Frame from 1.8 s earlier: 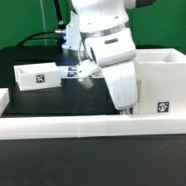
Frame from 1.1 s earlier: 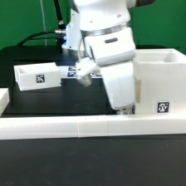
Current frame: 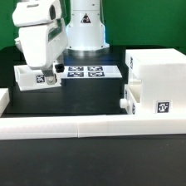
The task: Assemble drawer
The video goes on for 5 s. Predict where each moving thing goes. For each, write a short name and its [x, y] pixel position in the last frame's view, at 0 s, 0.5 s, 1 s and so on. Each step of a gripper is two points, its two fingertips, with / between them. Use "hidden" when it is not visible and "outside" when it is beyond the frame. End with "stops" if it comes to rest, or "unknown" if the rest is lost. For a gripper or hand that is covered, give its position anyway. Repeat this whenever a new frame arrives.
white drawer with knob: [38, 76] [38, 76] [38, 76] [38, 76] [38, 76] [38, 76] [38, 76] [38, 76] [36, 76] [37, 75] [47, 69]
gripper: [51, 82]/[58, 73] [42, 82]/[60, 73] [38, 73]/[63, 67] [36, 71]/[63, 67] [36, 65]/[61, 61] [37, 65]/[62, 61] [40, 76]/[64, 72] [38, 78]/[61, 75] [46, 77]/[55, 76] [50, 76]/[52, 76] [63, 66]/[65, 66]

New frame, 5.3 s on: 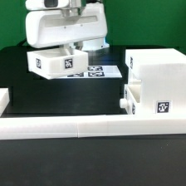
white drawer with knob: [58, 62] [63, 63] [75, 68] [85, 72] [92, 75] [99, 78] [103, 81] [105, 81] [106, 82] [107, 82] [109, 82]
gripper: [71, 62]/[72, 62] [76, 62]/[77, 61] [78, 66]/[79, 66] [77, 69]/[77, 68] [78, 70]/[78, 69] [85, 74]/[85, 74] [91, 77]/[91, 76] [93, 78]/[93, 77] [94, 78]/[94, 78] [96, 79]/[96, 78] [96, 79]/[96, 78]

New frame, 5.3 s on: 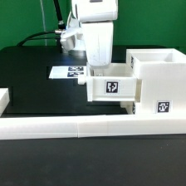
white drawer with knob: [110, 82] [112, 83] [113, 83] [115, 85] [115, 85] [120, 85] [123, 85] stops
gripper: [98, 79]/[97, 78] [99, 80]/[98, 79] [101, 80]/[100, 79] [101, 81]/[100, 81] [101, 82]/[101, 81] [106, 81]/[106, 80] [108, 82]/[108, 81] [109, 83]/[107, 79] [110, 78]/[106, 69] [88, 63]/[85, 56] [69, 79]/[68, 69]

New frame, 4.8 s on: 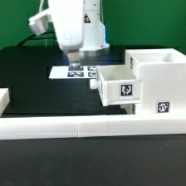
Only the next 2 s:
white drawer with knob: [123, 85] [123, 85] [126, 84] [135, 84] [142, 84]
gripper: [77, 68]/[75, 59] [73, 89]/[71, 77] [99, 91]/[96, 79] [102, 92]/[99, 79] [121, 92]/[115, 78]

